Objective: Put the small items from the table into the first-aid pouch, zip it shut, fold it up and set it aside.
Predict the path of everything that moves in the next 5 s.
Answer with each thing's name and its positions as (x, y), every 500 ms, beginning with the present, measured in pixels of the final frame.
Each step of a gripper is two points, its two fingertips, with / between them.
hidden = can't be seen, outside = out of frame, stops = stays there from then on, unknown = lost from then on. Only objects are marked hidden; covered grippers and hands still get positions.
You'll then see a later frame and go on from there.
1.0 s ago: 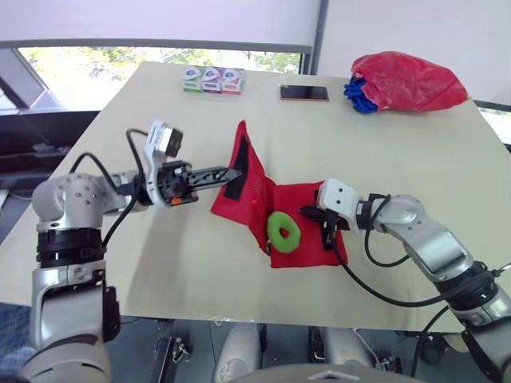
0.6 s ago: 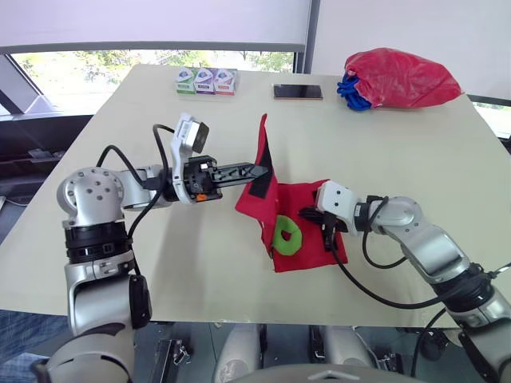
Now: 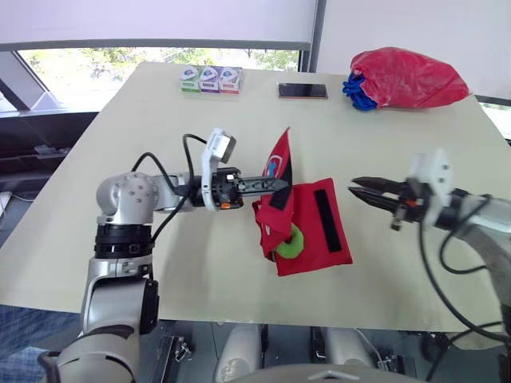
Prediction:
red first-aid pouch: (300, 217) (304, 219) (307, 219) (307, 219) (307, 219) (307, 219) (307, 220) (307, 220) (307, 220) (317, 211) (373, 171)
green ring: (287, 239) (290, 240) (291, 238) (291, 238) (291, 239) (291, 239) (290, 240) (290, 240) (290, 240) (299, 227) (347, 167)
left gripper: (288, 184)/(286, 185) (313, 201)/(311, 203) (327, 206)/(324, 207) (328, 194)/(327, 197) (330, 183)/(329, 186) (332, 172)/(332, 176) (300, 176)/(299, 193) (268, 181)/(266, 211) (242, 184)/(241, 226) (245, 177)/(248, 221) (250, 152)/(256, 194)
right gripper: (347, 188)/(351, 180) (397, 199)/(425, 164) (406, 199)/(438, 166) (409, 213)/(438, 179) (412, 226)/(439, 192) (415, 239)/(440, 205) (388, 241)/(409, 213) (360, 242)/(379, 220) (337, 245)/(350, 231) (338, 243)/(340, 239) (372, 194)/(376, 190)

